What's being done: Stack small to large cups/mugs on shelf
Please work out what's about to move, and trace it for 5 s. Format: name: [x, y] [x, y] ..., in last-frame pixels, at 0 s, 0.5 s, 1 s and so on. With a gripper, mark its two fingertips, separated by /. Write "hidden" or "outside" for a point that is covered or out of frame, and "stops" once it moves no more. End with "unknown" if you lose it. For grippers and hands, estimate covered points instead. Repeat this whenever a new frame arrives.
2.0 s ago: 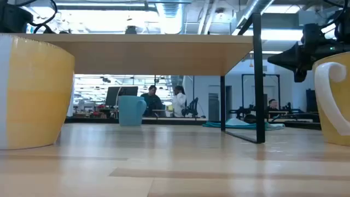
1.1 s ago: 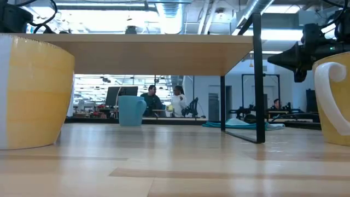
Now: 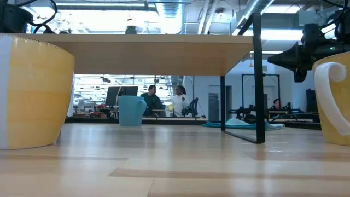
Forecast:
robot's left gripper: [88, 69]/[95, 59] [88, 69]/[95, 59] [88, 69]/[95, 59] [88, 71]/[94, 58] [87, 71]/[94, 58] [86, 73]/[93, 58] [81, 74]/[90, 60] stops
robot's right gripper: [268, 58]/[268, 59] [268, 58]/[268, 59] [268, 58]/[268, 59] [268, 58]/[268, 59] [269, 57]/[269, 58] [274, 20]/[274, 21] [239, 14]/[239, 15] [191, 7]/[191, 8] [190, 9]/[190, 10] [195, 8]/[196, 12] [199, 14]/[201, 23]

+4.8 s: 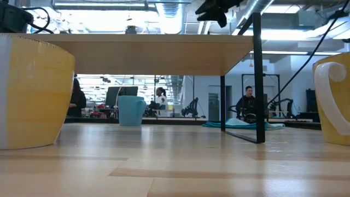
robot's left gripper: [81, 74]/[89, 60] [81, 74]/[89, 60] [84, 73]/[92, 59] [87, 72]/[93, 58] stops
robot's right gripper: [197, 11]/[199, 18] [202, 10]/[204, 19] outside outside/[266, 9] [291, 7]/[290, 20] [309, 32]/[310, 44] [332, 44]/[326, 54] [335, 58]/[330, 65] [336, 60]/[334, 65] [340, 72]/[342, 80] [345, 77]/[348, 81]

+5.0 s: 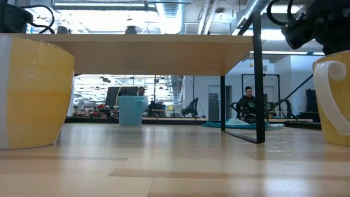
yellow mug with white handle: [342, 98] [343, 97] [331, 78] [319, 58] [307, 39] [251, 14] [216, 7] [206, 6] [204, 7] [202, 7] [207, 8]
robot's right gripper: [345, 77]/[348, 81] outside outside [336, 87]/[336, 88] [302, 41]/[301, 42] [250, 17]/[250, 18] [213, 15]/[213, 15] [208, 1]/[207, 2] [203, 10]/[202, 11] [201, 10]/[200, 11] [205, 19]/[204, 20]

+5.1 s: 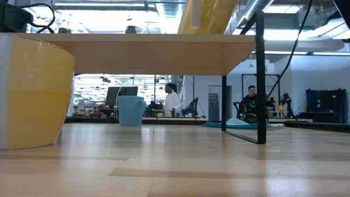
robot's right gripper: [207, 22]/[206, 23] [206, 18]/[204, 20] [204, 16]/[202, 20] [198, 7]/[195, 10] [190, 3]/[188, 6] [188, 2]/[186, 4] [188, 1]/[185, 4] [191, 1]/[186, 6] outside outside outside

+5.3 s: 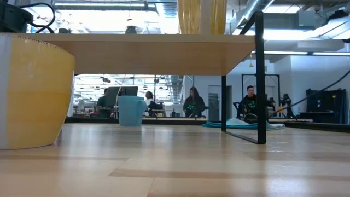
robot's left gripper: [87, 72]/[94, 58] [87, 72]/[94, 58] [89, 61]/[94, 47] [80, 8]/outside [61, 10]/outside [58, 12]/outside outside outside outside outside outside
robot's right gripper: outside outside/[264, 6] outside/[266, 2] outside/[266, 3] outside/[266, 1] outside/[266, 1] outside/[266, 3] stops

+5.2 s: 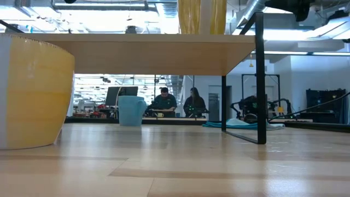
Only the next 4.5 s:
robot's left gripper: outside outside outside outside [83, 32]/[67, 17] [53, 14]/outside [44, 1]/outside outside outside outside

